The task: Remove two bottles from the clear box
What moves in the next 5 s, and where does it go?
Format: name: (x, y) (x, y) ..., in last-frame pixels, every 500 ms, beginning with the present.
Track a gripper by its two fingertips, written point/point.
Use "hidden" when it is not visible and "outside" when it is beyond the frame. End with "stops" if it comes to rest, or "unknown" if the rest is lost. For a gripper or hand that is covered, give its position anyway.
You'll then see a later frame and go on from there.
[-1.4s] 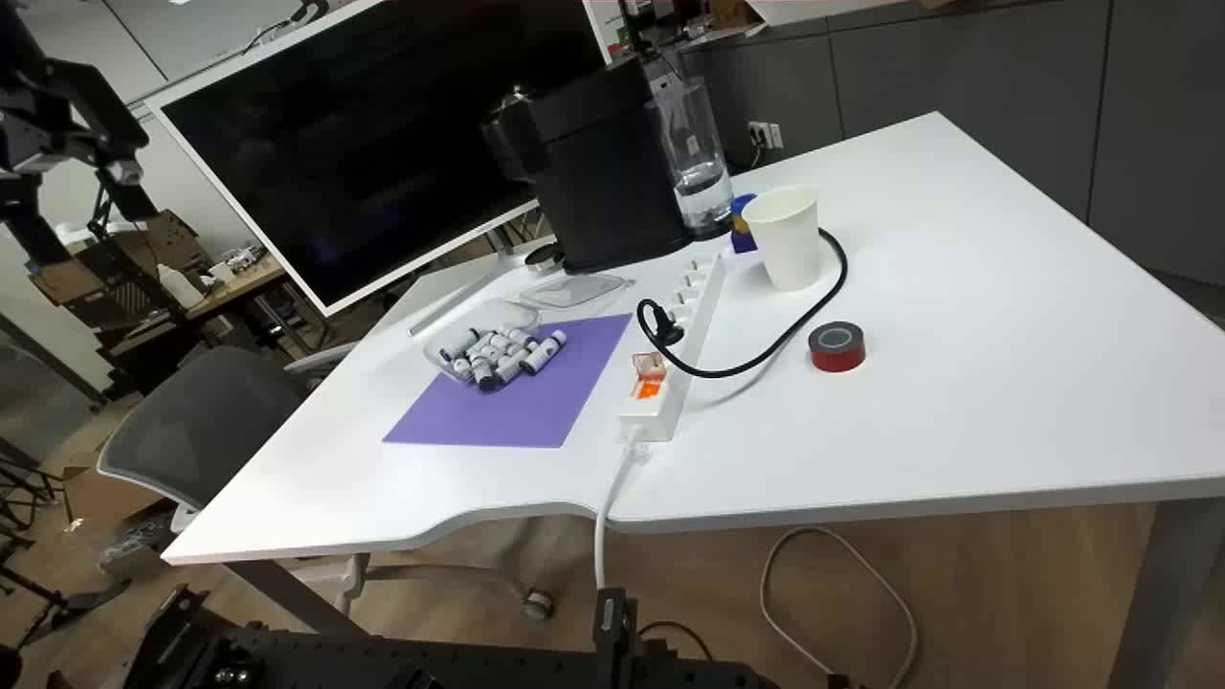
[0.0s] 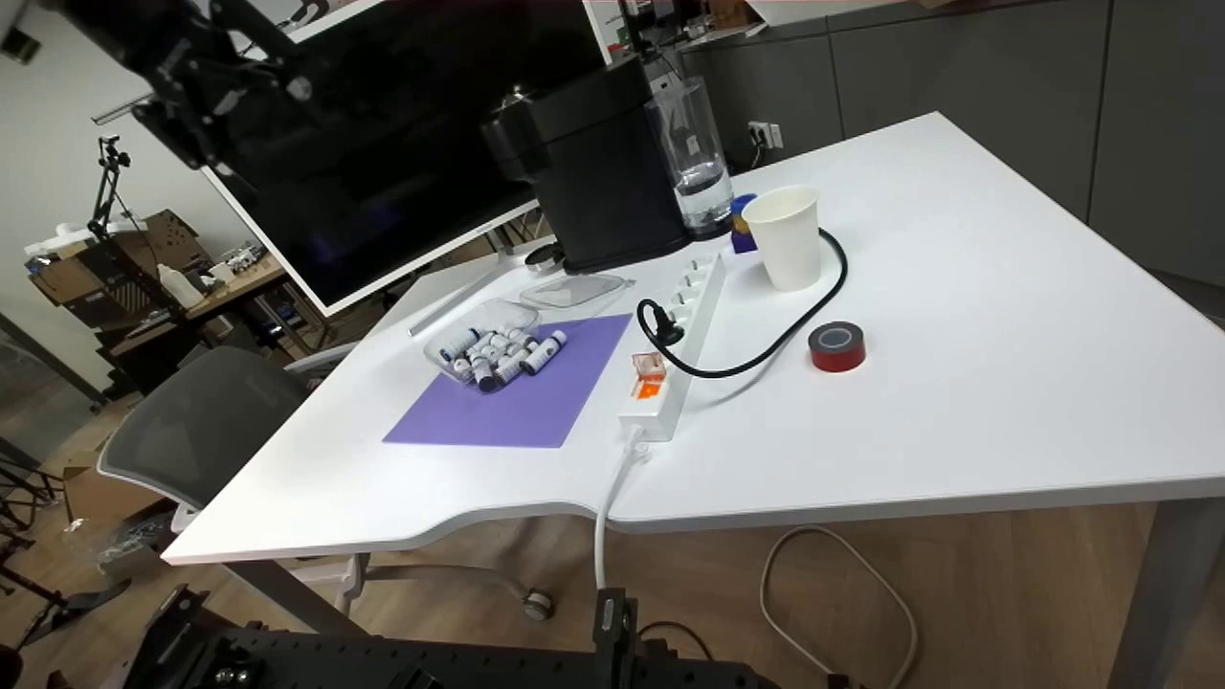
gripper: (328, 127)/(273, 183) (425, 191)/(369, 234) (447, 219)/(390, 257) (483, 230)/(436, 272) (502, 283)/(457, 321) (498, 305)/(454, 342) (503, 314)/(459, 349) (517, 328)/(472, 361) (516, 339)/(477, 366) (506, 350)/(483, 366) (504, 357)/(490, 367)

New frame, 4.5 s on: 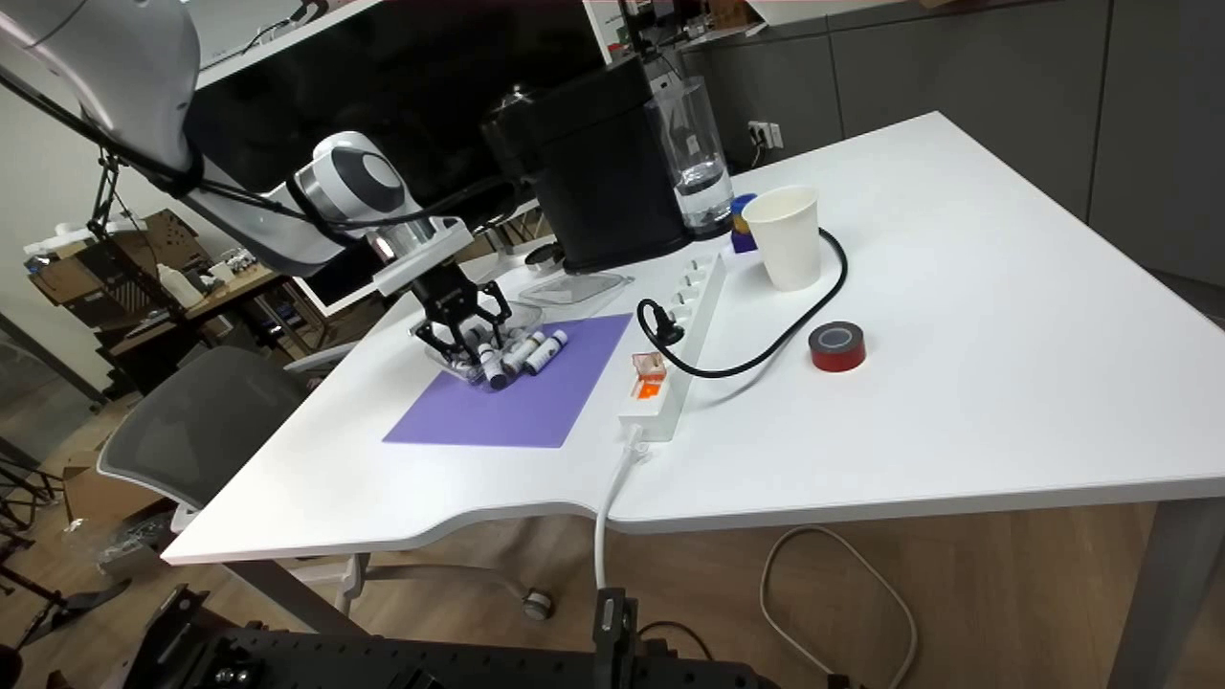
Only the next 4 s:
white bottle with dark cap: (492, 366) (488, 355) (484, 343) (480, 319) (497, 313) (524, 345) (547, 372) (538, 389) (511, 398)
small white bottle: (500, 352) (498, 343) (495, 331) (492, 304) (513, 302) (541, 334) (565, 361) (594, 365) (616, 356)
gripper: (506, 352)/(485, 366) (504, 357)/(490, 367) (496, 332)/(481, 342) (489, 295)/(474, 304) (519, 301)/(501, 310) (553, 332)/(535, 339) (568, 364)/(550, 369) (588, 346)/(549, 359) (577, 312)/(519, 329)

